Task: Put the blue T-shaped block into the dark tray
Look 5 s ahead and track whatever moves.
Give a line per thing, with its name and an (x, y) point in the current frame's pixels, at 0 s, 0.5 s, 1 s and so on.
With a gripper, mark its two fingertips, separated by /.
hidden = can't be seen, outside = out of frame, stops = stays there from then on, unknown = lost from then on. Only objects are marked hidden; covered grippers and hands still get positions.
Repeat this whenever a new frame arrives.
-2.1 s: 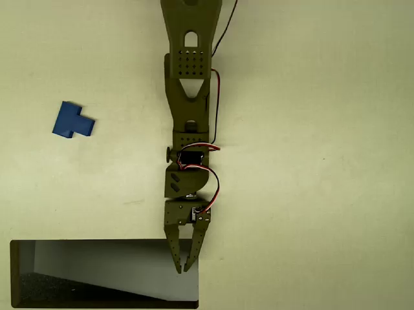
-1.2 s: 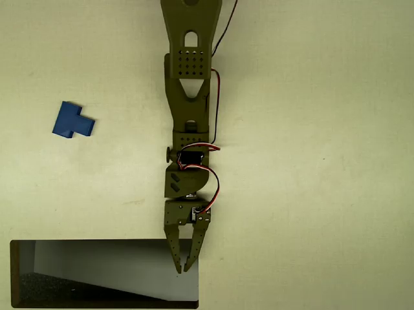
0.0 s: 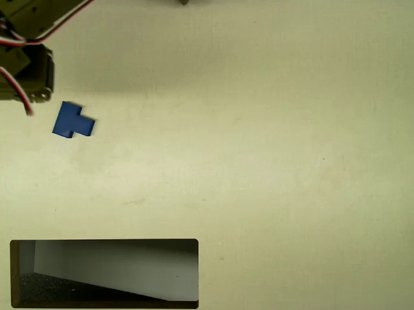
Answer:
blue T-shaped block: (72, 120) (72, 120) (72, 120) (97, 143) (127, 171) (152, 192) (159, 196) (159, 196) (159, 196) (159, 203) (171, 257)
robot gripper: (35, 79)/(40, 80) (37, 113)/(41, 111) (53, 107)/(57, 103) (83, 128)/(87, 124) (115, 160)/(119, 155) (138, 186)/(142, 182) (185, 200)/(191, 200) (181, 170)/(187, 170) (158, 170)/(164, 171) (155, 187)/(160, 187) (52, 309)/(56, 307)

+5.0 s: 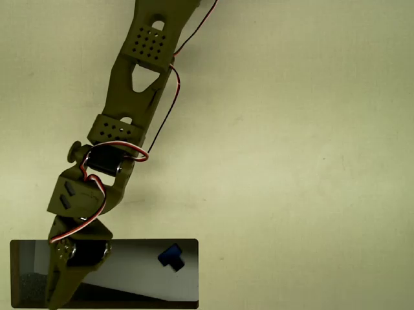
robot gripper: (52, 309)/(56, 307) (128, 291)/(134, 290) (168, 279)/(174, 277) (173, 274)/(179, 272) stops

